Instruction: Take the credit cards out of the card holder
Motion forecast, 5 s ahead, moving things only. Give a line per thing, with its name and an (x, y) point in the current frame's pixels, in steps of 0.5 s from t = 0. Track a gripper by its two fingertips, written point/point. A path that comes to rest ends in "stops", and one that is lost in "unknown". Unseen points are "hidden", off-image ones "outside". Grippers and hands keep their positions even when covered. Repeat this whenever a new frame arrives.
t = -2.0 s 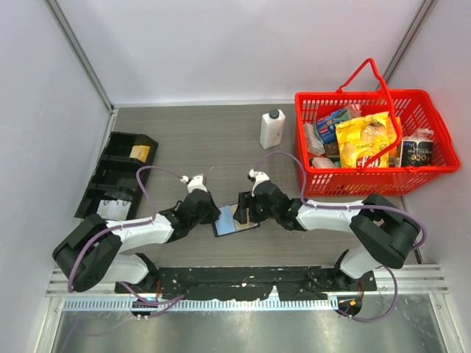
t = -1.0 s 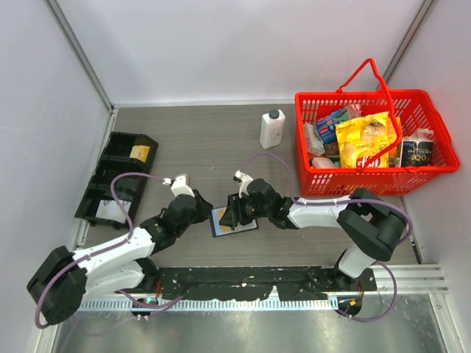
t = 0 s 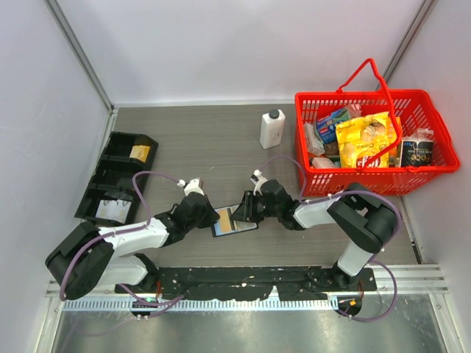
gold credit card: (226, 220) (224, 220) (224, 220) (227, 219) (230, 219) (230, 219) (230, 219) (233, 210) (238, 198) (242, 186) (241, 183)
robot's left gripper: (218, 215)/(218, 215) (216, 214)/(216, 214) (216, 214)/(216, 214) (216, 213)/(216, 213) (217, 211)/(217, 211) (225, 214)/(225, 214) (222, 212)/(222, 212) (221, 213)/(221, 213) (216, 211)/(220, 210) (213, 185)/(236, 197) (234, 190)/(248, 206)
robot's right gripper: (231, 217)/(236, 217) (231, 219)/(233, 219) (232, 220)/(232, 220) (237, 220)/(237, 220) (237, 219)/(238, 219) (237, 219)/(238, 219) (233, 216)/(237, 217) (235, 215)/(235, 215) (246, 211)/(246, 211) (246, 185)/(247, 185) (245, 182)/(245, 182)

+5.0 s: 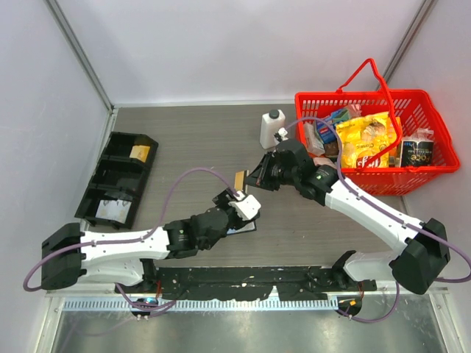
gold credit card: (241, 182) (246, 187) (212, 160) (174, 156) (141, 153) (142, 154) (137, 154) stops
robot's left gripper: (236, 190)/(249, 204) (244, 191)/(244, 191) (212, 171)/(212, 171) (161, 160)/(161, 159) (139, 147)/(139, 147) (139, 156)/(147, 143) (122, 146)/(139, 127) (125, 149)/(148, 137) (136, 173)/(164, 171) (132, 194)/(160, 190) (166, 195)/(186, 192)
robot's right gripper: (245, 182)/(245, 182) (244, 177)/(253, 182) (253, 164)/(268, 167) (258, 171)/(277, 170) (262, 178)/(281, 173) (264, 181)/(284, 175) (266, 179)/(288, 172) (264, 180)/(284, 171) (254, 183)/(275, 175) (239, 191)/(262, 185) (233, 208)/(249, 204)

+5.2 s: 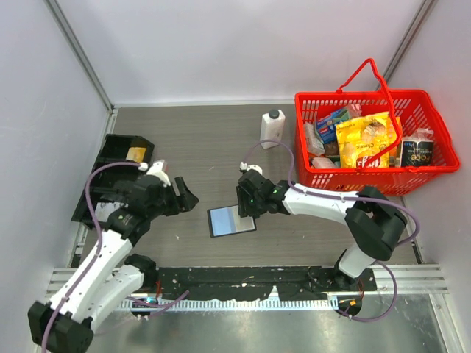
black card holder: (232, 220) (232, 220) (232, 220) (237, 217) (240, 217) stops
robot's left gripper: (181, 202)/(198, 199) (205, 216)/(217, 214) (208, 217)/(220, 213) (213, 213)/(218, 211) (217, 214)/(219, 214) (215, 215)/(218, 214) (218, 208)/(223, 206) (223, 214)/(225, 214) stops
robot's right gripper: (239, 214)/(249, 212) (241, 217)/(250, 215) (241, 216)/(251, 215) (243, 213)/(252, 212) (237, 208)/(246, 207) (228, 212)/(237, 211) (244, 211)/(252, 211) (239, 211)/(247, 211) (238, 215)/(244, 215) (240, 216)/(243, 217) (242, 216)/(244, 216)

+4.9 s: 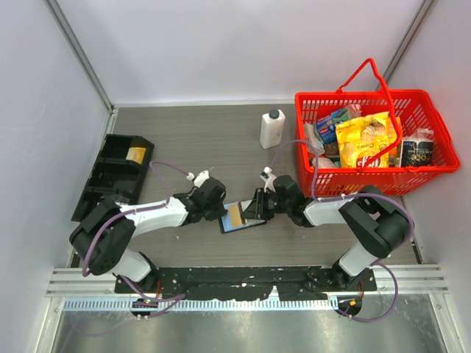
gold credit card: (237, 215) (239, 214) (243, 213) (250, 212) (255, 209) (262, 204) (259, 198) (256, 192) (254, 190) (246, 182) (201, 170)
robot's left gripper: (225, 212)/(225, 212) (225, 212)/(225, 212) (222, 213)/(222, 213) (224, 208)/(231, 207) (240, 212)/(244, 212) (237, 210)/(240, 210) (237, 197)/(253, 206) (246, 200)/(261, 217) (249, 198)/(254, 201) (243, 194)/(243, 194) (197, 175)/(197, 175)
robot's right gripper: (242, 216)/(244, 216) (245, 215)/(245, 215) (250, 215)/(250, 215) (257, 213)/(257, 213) (257, 212)/(257, 212) (268, 203)/(268, 203) (266, 196)/(266, 196) (261, 193)/(261, 193) (259, 193)/(259, 193) (252, 183)/(259, 187) (252, 168)/(265, 172)

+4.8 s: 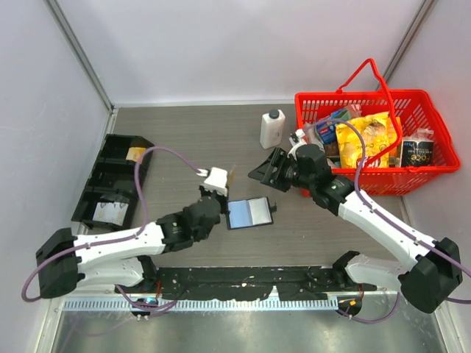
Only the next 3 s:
gold credit card: (231, 176) (163, 162) (141, 156) (137, 155) stops
robot's left gripper: (227, 185)/(227, 185) (157, 169)/(157, 169) (129, 150)/(129, 150) (136, 149)/(137, 148) (126, 158)/(134, 143) (107, 166)/(126, 144) (94, 201)/(116, 181)
robot's right gripper: (250, 175)/(261, 180) (261, 163)/(275, 165) (277, 164)/(295, 162) (289, 166)/(308, 162) (300, 168)/(321, 164) (332, 167)/(358, 166) (357, 166)/(386, 171)

